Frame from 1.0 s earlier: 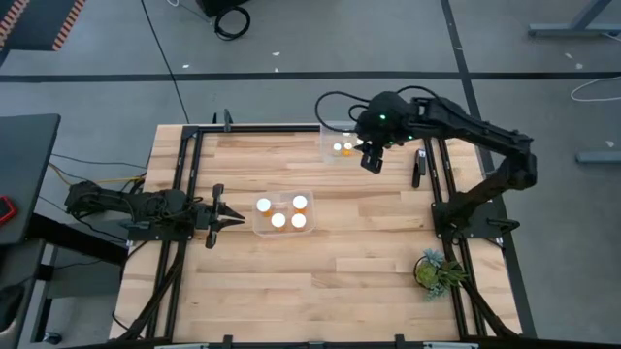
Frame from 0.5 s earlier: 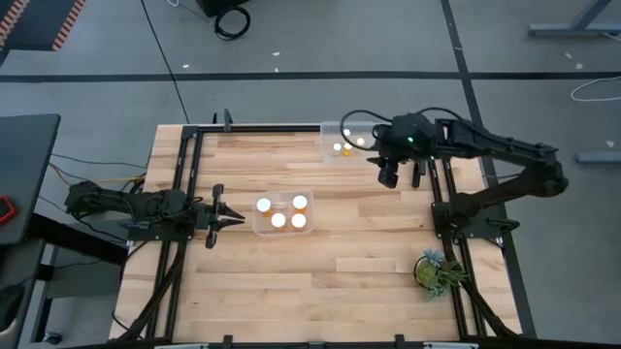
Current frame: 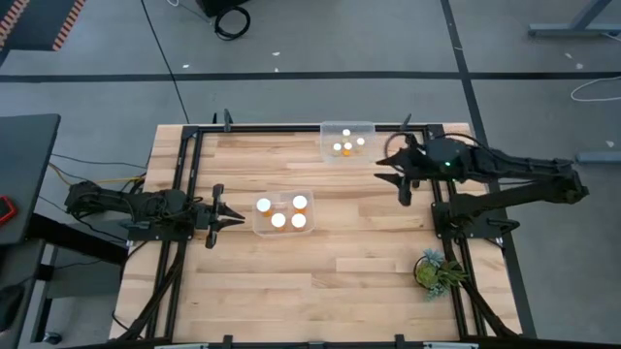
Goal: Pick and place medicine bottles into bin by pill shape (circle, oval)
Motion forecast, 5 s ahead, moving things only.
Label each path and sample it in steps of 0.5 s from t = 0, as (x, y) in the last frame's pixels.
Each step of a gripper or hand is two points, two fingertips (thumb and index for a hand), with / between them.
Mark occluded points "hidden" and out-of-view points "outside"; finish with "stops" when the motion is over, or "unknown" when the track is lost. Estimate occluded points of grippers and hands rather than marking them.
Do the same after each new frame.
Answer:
robot's right gripper: (374, 176)/(375, 165) (384, 181)/(384, 169) (384, 188)/(384, 177) (382, 195)/(382, 184) (379, 201)/(378, 191) stops

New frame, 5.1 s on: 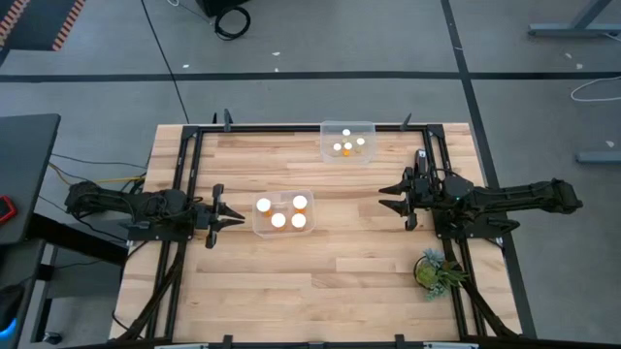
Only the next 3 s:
human hand: outside outside outside outside (0, 325)/(3, 305) (0, 311)/(3, 291) (0, 312)/(2, 293)

